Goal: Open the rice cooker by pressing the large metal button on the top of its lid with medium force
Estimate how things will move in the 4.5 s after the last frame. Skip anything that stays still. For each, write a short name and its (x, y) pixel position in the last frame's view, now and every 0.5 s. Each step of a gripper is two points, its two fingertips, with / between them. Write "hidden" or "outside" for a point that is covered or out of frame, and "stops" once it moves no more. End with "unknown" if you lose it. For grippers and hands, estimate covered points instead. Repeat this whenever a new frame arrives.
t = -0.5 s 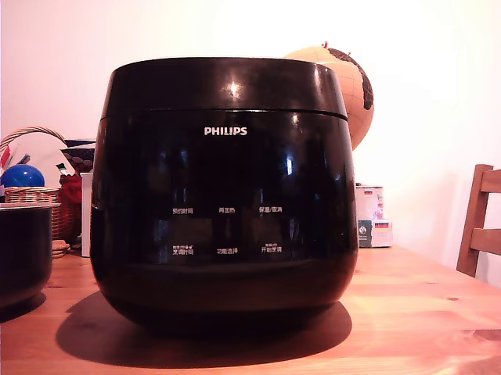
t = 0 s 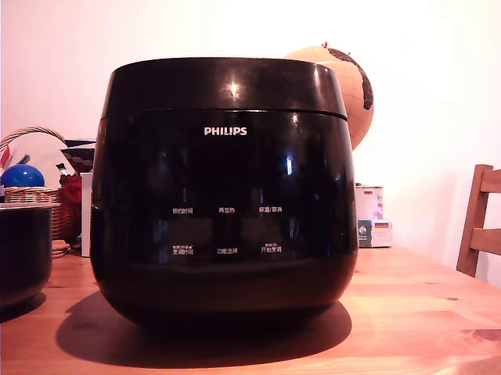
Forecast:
black rice cooker lid: (225, 87) (225, 87) (225, 87) (225, 87) (225, 87) (225, 87) (225, 87) (225, 87) (225, 87) (224, 66)
black robot gripper: outside outside outside outside (231, 49)/(228, 55) (245, 62)/(240, 66) (241, 65)/(236, 69) (240, 66)/(236, 70) (250, 63)/(245, 67) (193, 9)/(189, 15)

